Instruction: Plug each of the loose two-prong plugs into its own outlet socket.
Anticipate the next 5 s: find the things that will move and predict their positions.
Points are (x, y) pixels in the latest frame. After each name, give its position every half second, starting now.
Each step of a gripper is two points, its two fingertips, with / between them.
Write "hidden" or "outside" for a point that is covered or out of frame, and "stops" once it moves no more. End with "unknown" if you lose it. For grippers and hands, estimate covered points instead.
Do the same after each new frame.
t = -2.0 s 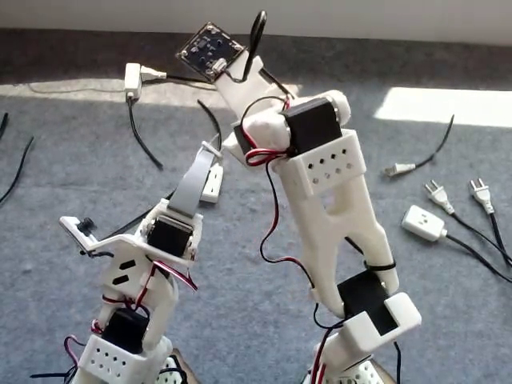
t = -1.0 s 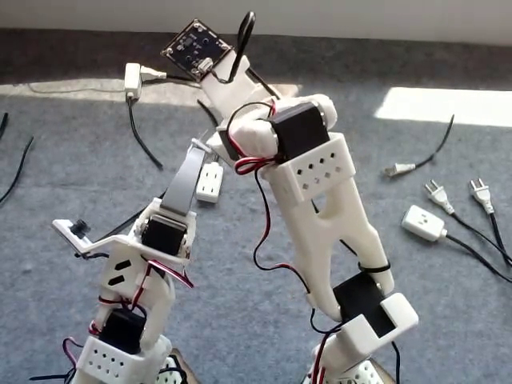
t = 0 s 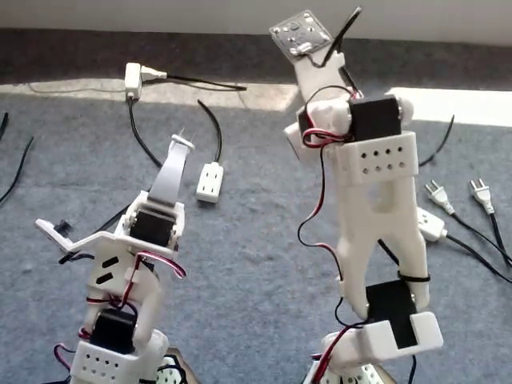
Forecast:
white two-prong plug with black cord: (178, 152) (188, 134) (195, 141) (198, 157) (202, 166) (205, 171) (207, 174) (210, 176) (209, 179) (211, 178) (215, 176)
left gripper: (179, 150)/(180, 144) (188, 131)/(195, 135) (190, 142)/(201, 149) (192, 159)/(201, 167) (198, 164)/(201, 176) (202, 168)/(203, 181) (205, 170)/(205, 183) (209, 172)/(207, 185) (208, 174)/(206, 187) (210, 173)/(210, 186) (210, 148)/(210, 166)
right gripper: (300, 162)/(316, 156) (307, 219)/(323, 214) (299, 252)/(316, 248) (294, 258)/(312, 254) stops

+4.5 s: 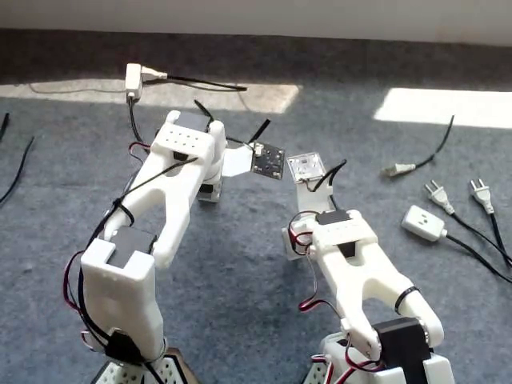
white two-prong plug with black cord: (211, 178) (215, 176) (219, 174) (244, 187) (244, 187) (244, 187) (242, 178) (220, 137) (209, 122) (200, 110) (200, 110)
white outlet socket with black cord: (210, 182) (212, 179) (214, 176) (226, 174) (226, 174) (226, 174) (222, 168) (201, 128) (190, 115) (182, 104) (182, 104)
left gripper: (210, 173)/(210, 186) (210, 148)/(210, 166) (210, 122)/(210, 146) (69, 69)/(80, 93) outside outside outside (0, 220)/(13, 235) (0, 221)/(12, 237) (0, 222)/(12, 238) outside
right gripper: (294, 258)/(312, 254) (294, 258)/(312, 254) (294, 258)/(312, 254) (293, 258)/(312, 254) (262, 215)/(286, 206) (224, 195)/(251, 183) (214, 181)/(233, 173) (194, 140)/(212, 131) (182, 124)/(201, 115) (172, 111)/(191, 101) (162, 112)/(186, 98)

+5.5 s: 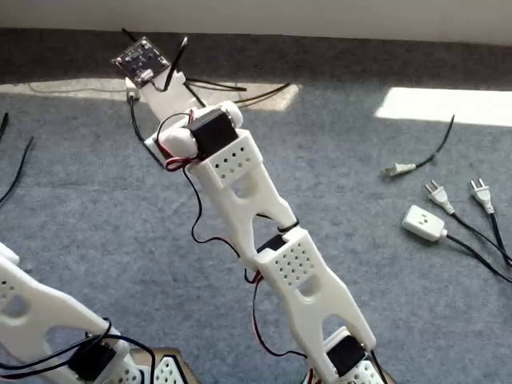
white outlet socket with black cord: hidden hidden (2, 218) (2, 222) (2, 165) (97, 159) (173, 176) (233, 195) (237, 201) (241, 209) (242, 211)
white two-prong plug with black cord: (441, 198) (441, 198) (441, 198) (441, 198) (441, 198) (441, 198) (441, 198) (441, 198) (441, 198) (440, 195) (416, 165)
left gripper: outside outside outside outside outside (110, 150)/(132, 166) (166, 169)/(188, 185) (225, 190)/(247, 206) (229, 193)/(252, 208) (229, 184)/(257, 200) (152, 163)/(181, 177)
right gripper: (166, 144)/(189, 130) (174, 141)/(196, 129) (181, 139)/(202, 127) (181, 139)/(202, 127) (181, 130)/(202, 118) (291, 94)/(316, 88) (394, 122)/(418, 123) (466, 165)/(489, 172) (436, 197)/(458, 194) (433, 200)/(449, 192) (409, 170)/(423, 161)

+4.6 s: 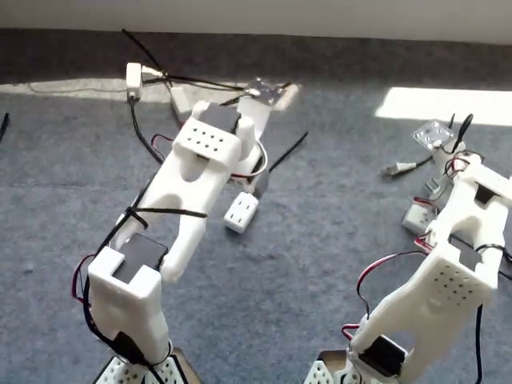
white two-prong plug with black cord: (440, 194) (409, 158) (379, 121) (248, 129) (124, 209) (119, 245) (119, 245) (119, 245) (120, 241) (116, 236) (109, 231)
left gripper: (229, 182)/(258, 198) (133, 158)/(161, 171) (37, 134)/(64, 144) outside outside outside (70, 240)/(104, 223) (106, 249)/(134, 230) (108, 248)/(131, 234) (105, 241)/(123, 234) (92, 226)/(108, 227)
right gripper: (434, 199)/(448, 190) (403, 162)/(417, 153) (372, 125)/(386, 116) (243, 135)/(254, 123) (120, 211)/(129, 195) (114, 222)/(129, 196) (213, 128)/(236, 114) (226, 125)/(248, 114) stops

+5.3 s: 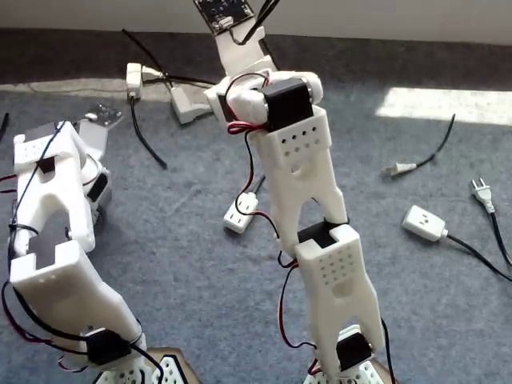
white two-prong plug with black cord: hidden hidden hidden hidden hidden (111, 163) hidden hidden hidden (108, 240) (109, 239)
left gripper: (82, 216)/(98, 223) (81, 217)/(98, 224) (80, 218)/(97, 225) (85, 207)/(102, 214) (91, 196)/(108, 203) (104, 160)/(120, 167) (98, 200)/(114, 207) (94, 246)/(110, 252) (94, 244)/(113, 251) (101, 237)/(121, 244) (102, 236)/(117, 243)

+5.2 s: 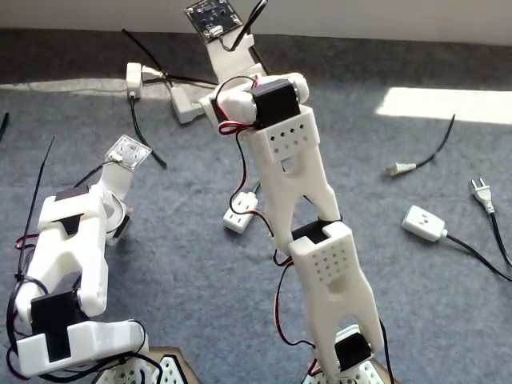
white two-prong plug with black cord: (109, 239) (115, 228) (170, 202) (193, 159) (215, 163) hidden (208, 161) (205, 158) (217, 167) (211, 156) (218, 163)
left gripper: (102, 236)/(117, 243) (108, 225)/(123, 231) (163, 197)/(179, 199) (184, 157)/(204, 156) (206, 158)/(227, 161) (200, 155)/(221, 157) (200, 154)/(220, 156) (197, 154)/(217, 155) (211, 161)/(227, 167) (203, 156)/(220, 159) (212, 161)/(228, 167)
right gripper: (220, 133)/(242, 122) (220, 133)/(242, 122) (244, 121)/(266, 112) (255, 110)/(278, 102) (238, 130)/(264, 118) (192, 218)/(220, 180) (200, 200)/(222, 164) (191, 180)/(213, 150) (223, 162)/(244, 137) (240, 157)/(261, 132) (230, 157)/(243, 126)

